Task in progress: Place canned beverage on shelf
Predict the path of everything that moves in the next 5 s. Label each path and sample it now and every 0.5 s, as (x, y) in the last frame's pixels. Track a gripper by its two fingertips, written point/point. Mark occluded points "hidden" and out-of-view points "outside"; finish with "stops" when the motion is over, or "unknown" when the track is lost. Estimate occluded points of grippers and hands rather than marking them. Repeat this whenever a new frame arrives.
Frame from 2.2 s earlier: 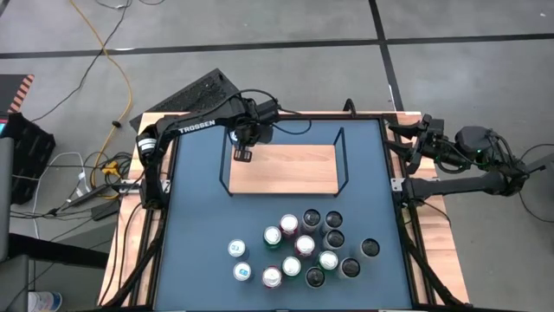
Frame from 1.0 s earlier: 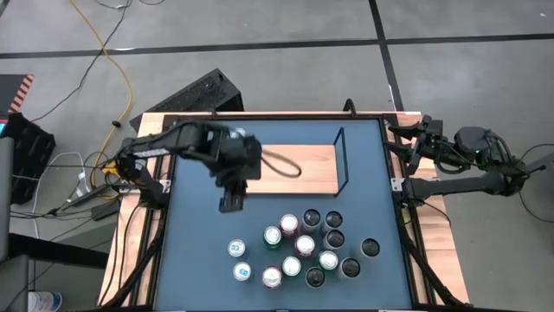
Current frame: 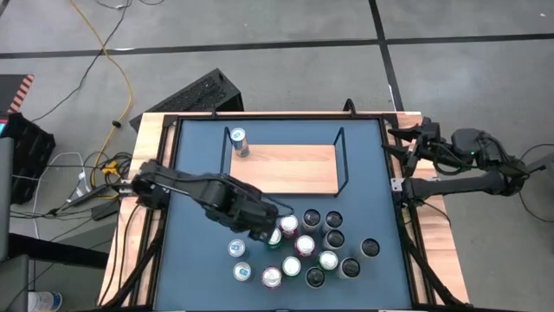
robot's left gripper: (241, 227)/(256, 233) (241, 235)/(256, 241) (239, 240)/(257, 250) (236, 241)/(255, 250) (231, 247)/(248, 250) (227, 243)/(243, 248) (227, 241)/(243, 247) (231, 243)/(247, 248) (232, 247)/(248, 251) stops

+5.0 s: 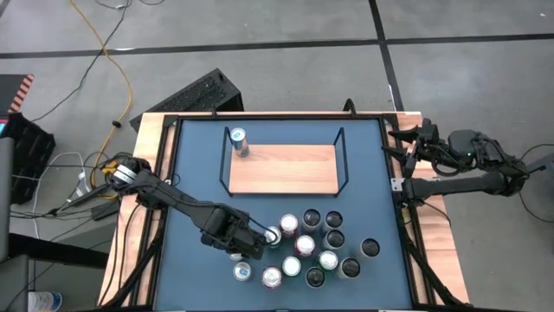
slim silver and blue can: (238, 252) (237, 247) (237, 215) (246, 195) (243, 176) (238, 167) stops
robot's left gripper: (235, 249)/(247, 253) (234, 241)/(246, 247) (236, 208)/(244, 218) (245, 185)/(248, 199) (242, 163)/(240, 176) (238, 163)/(234, 175) (241, 160)/(235, 173) (242, 161)/(237, 174) (243, 160)/(237, 176) (249, 149)/(244, 167) (253, 180)/(254, 185)

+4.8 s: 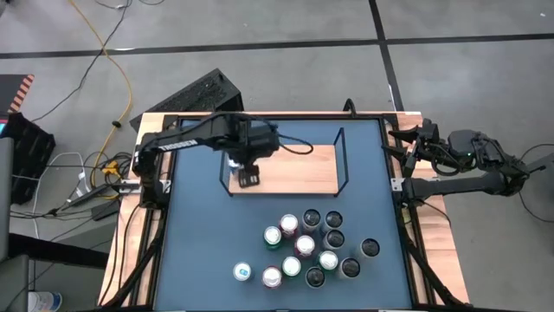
robot's left gripper: (251, 154)/(254, 170) (246, 185)/(246, 185) (239, 183)/(239, 183) (237, 180)/(237, 180) (237, 171)/(237, 171) (236, 165)/(236, 165) (238, 161)/(238, 161) (237, 159)/(237, 159) (235, 159)/(235, 159) (244, 168)/(244, 168) (249, 209)/(248, 218)

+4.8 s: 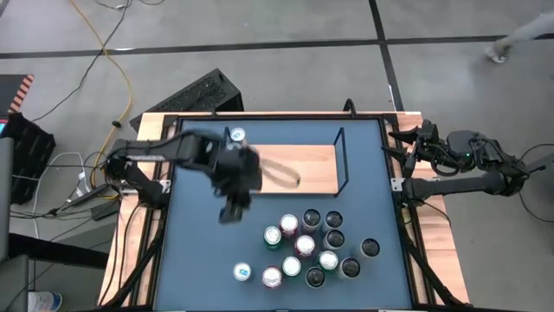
robot's left gripper: (252, 204)/(251, 209) (239, 233)/(238, 245) (237, 209)/(242, 219) (221, 170)/(226, 180) (208, 157)/(213, 168) (188, 143)/(189, 144) (194, 149)/(194, 149) (199, 155)/(199, 155) (207, 157)/(207, 157) (214, 158)/(214, 158) (216, 153)/(216, 153)
robot's right gripper: (381, 146)/(387, 134) (381, 146)/(387, 134) (374, 145)/(380, 132) (323, 144)/(330, 129) (271, 147)/(279, 132) (257, 145)/(265, 127) (288, 117)/(298, 97) stops

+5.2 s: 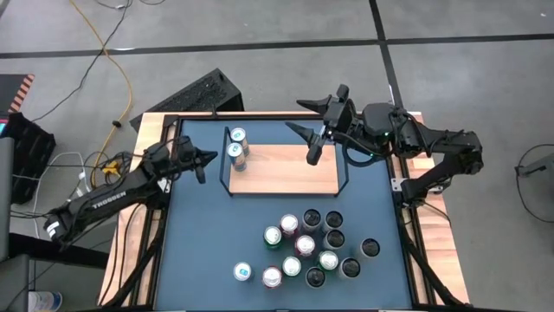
robot's left gripper: (218, 153)/(218, 153) (224, 153)/(224, 153) (228, 152)/(228, 152) (229, 152)/(229, 152) (230, 157)/(230, 157) (229, 163)/(229, 163) (225, 156)/(225, 156) (226, 152)/(226, 152) (229, 152)/(229, 152) (231, 153)/(231, 153) (233, 160)/(233, 160)
robot's right gripper: (288, 120)/(298, 101) (288, 120)/(298, 101) (288, 120)/(298, 101) (288, 121)/(298, 102) (288, 121)/(298, 102) (287, 129)/(296, 112) (261, 153)/(269, 136) (256, 158)/(263, 141) (256, 158)/(263, 141) (256, 160)/(263, 142) (258, 165)/(264, 147)

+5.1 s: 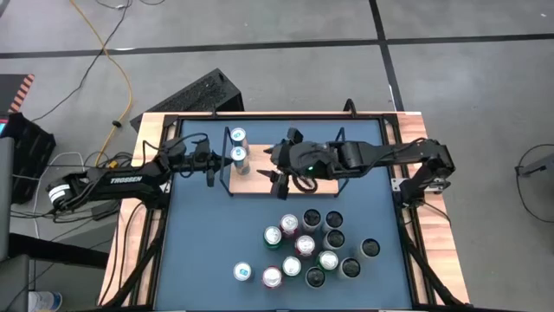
robot's left gripper: (233, 161)/(233, 161) (225, 158)/(225, 158) (218, 156)/(218, 156) (217, 157)/(217, 157) (217, 157)/(217, 157) (217, 156)/(217, 156) (217, 156)/(217, 156) (219, 160)/(219, 160) (210, 168)/(210, 168) (206, 176)/(206, 176) (231, 233)/(226, 240)
robot's right gripper: (258, 168)/(264, 151) (246, 183)/(249, 172) (239, 183)/(239, 183) (243, 168)/(243, 168) (241, 162)/(241, 162) (240, 160)/(240, 160) (239, 158)/(239, 158) (238, 162)/(238, 162) (281, 136)/(281, 136) (324, 136)/(326, 127) (325, 144)/(329, 127)

